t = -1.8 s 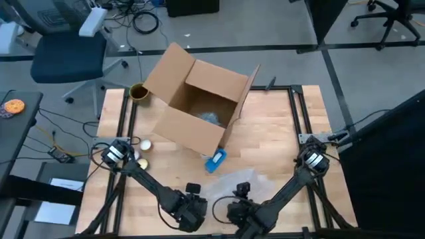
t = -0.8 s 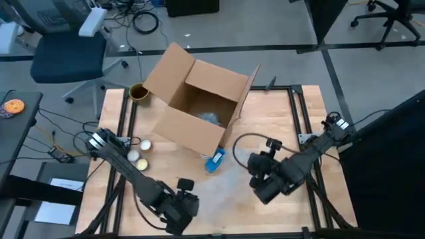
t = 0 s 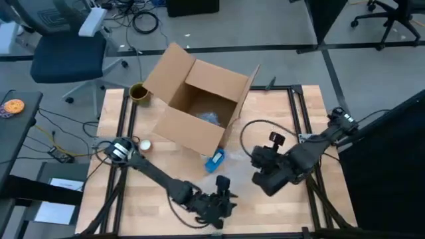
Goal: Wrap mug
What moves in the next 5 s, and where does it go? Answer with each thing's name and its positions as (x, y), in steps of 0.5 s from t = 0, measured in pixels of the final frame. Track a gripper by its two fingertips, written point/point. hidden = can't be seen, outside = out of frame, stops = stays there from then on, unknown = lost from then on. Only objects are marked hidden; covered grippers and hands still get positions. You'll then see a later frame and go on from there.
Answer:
clear bubble wrap sheet: (228, 181) (243, 187) (240, 186) (230, 181) (227, 180) (227, 182) (229, 184) stops
left gripper: (238, 197)/(237, 204) (220, 172)/(220, 177) (211, 160)/(212, 166) (223, 188)/(224, 190) (216, 194)/(217, 196) (203, 193)/(205, 196) (193, 194)/(195, 198) (187, 195)/(189, 201) (187, 200)/(186, 208) (189, 205)/(186, 214) (183, 185)/(181, 194)
right gripper: (252, 155)/(251, 157) (268, 175)/(268, 178) (268, 173)/(267, 175) (260, 159)/(259, 161) (257, 152)/(256, 154) (258, 149)/(256, 152) (259, 157)/(257, 161) (258, 175)/(255, 184) (243, 179)/(239, 191) (233, 177)/(228, 188) (231, 177)/(227, 189)

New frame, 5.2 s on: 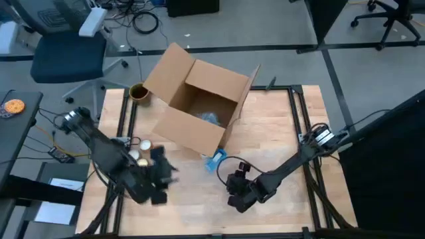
left gripper: (179, 171)/(178, 180) (152, 128)/(155, 135) (125, 86)/(131, 90) (126, 87)/(132, 94) (133, 100)/(139, 111) (139, 107)/(145, 119) (142, 102)/(146, 115) (143, 95)/(145, 109) (143, 93)/(144, 107) stops
right gripper: (231, 178)/(226, 190) (231, 179)/(226, 191) (231, 180)/(226, 192) (231, 180)/(225, 192) (230, 180)/(225, 192) (231, 182)/(226, 193) (232, 184)/(226, 194) (233, 186)/(227, 196) (233, 188)/(227, 199) (232, 188)/(226, 199) (230, 186)/(224, 196)

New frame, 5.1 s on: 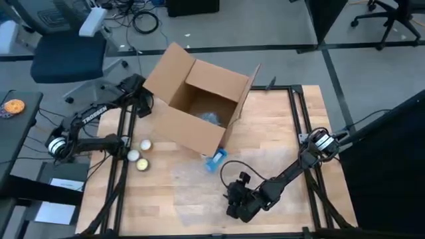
olive-yellow mug: hidden hidden hidden hidden hidden (157, 138) (179, 172) (207, 191) (227, 187) (231, 183) (229, 181)
left gripper: (143, 93)/(144, 104) (141, 96)/(141, 100) (143, 97)/(143, 100) (145, 105)/(144, 109) (148, 115)/(146, 119) (157, 140)/(154, 144) (174, 178)/(172, 181) (202, 198)/(201, 202) (223, 192)/(221, 196) (228, 187)/(226, 191) (226, 185)/(224, 189)
right gripper: (230, 185)/(223, 195) (228, 185)/(222, 196) (228, 188)/(222, 199) (239, 186)/(234, 196) (250, 184)/(246, 194) (256, 183)/(252, 193) (257, 184)/(253, 194) (255, 184)/(251, 194) (254, 186)/(250, 196) (254, 189)/(250, 199) (253, 191)/(248, 200)

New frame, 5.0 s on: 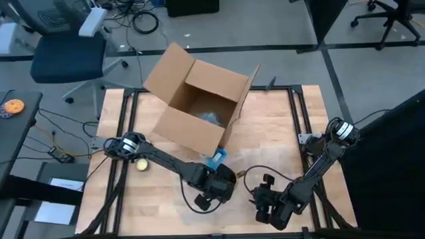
clear bubble wrap sheet: (229, 186) (229, 186) (229, 186) (229, 186) (229, 186) (229, 186) (229, 186) (227, 186) (223, 188) stops
left gripper: (226, 185)/(224, 189) (228, 182)/(223, 191) (223, 185)/(216, 198) (212, 197)/(204, 210) (201, 205)/(193, 218) (191, 207)/(185, 220) (183, 199)/(182, 210) (207, 189)/(207, 196) (231, 178)/(231, 187) (240, 168)/(239, 179) (240, 175)/(236, 187)
right gripper: (253, 191)/(248, 200) (253, 191)/(248, 200) (261, 184)/(256, 194) (276, 171)/(271, 182) (280, 160)/(275, 171) (276, 151)/(270, 163) (270, 151)/(268, 155) (255, 159)/(253, 161) (245, 185)/(245, 187) (239, 188)/(239, 190) (236, 189)/(236, 191)

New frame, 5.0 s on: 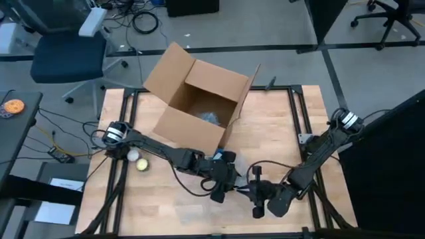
left gripper: (240, 175)/(236, 187) (237, 177)/(237, 186) (236, 175)/(237, 184) (236, 171)/(237, 180) (234, 170)/(236, 182) (233, 170)/(236, 183) (231, 170)/(236, 184) (228, 169)/(237, 185) (227, 168)/(234, 186) (226, 169)/(221, 187) (226, 170)/(222, 188)
right gripper: (236, 189)/(236, 191) (246, 186)/(247, 193) (265, 186)/(264, 196) (280, 189)/(277, 199) (275, 199)/(273, 206) (270, 208)/(269, 212) (268, 211)/(267, 213) (268, 203)/(267, 205) (268, 200)/(268, 202) (270, 201)/(270, 204) (275, 208)/(275, 211)

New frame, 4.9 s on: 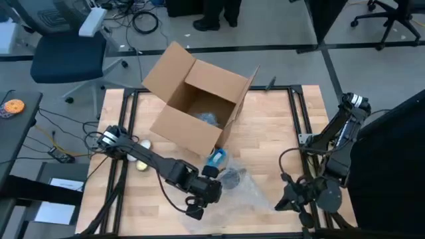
left gripper: (225, 169)/(221, 188) (228, 170)/(224, 188) (230, 171)/(227, 187) (233, 173)/(230, 187) (233, 174)/(230, 187) (233, 176)/(230, 188) stops
right gripper: (275, 207)/(275, 210) (275, 214)/(275, 216) (275, 220)/(275, 223) (275, 226)/(275, 229) (263, 208)/(263, 210) (251, 189)/(251, 191) (239, 171)/(239, 173) (258, 196)/(257, 199) (265, 218)/(264, 221) (254, 216)/(259, 228) (253, 218)/(256, 226)

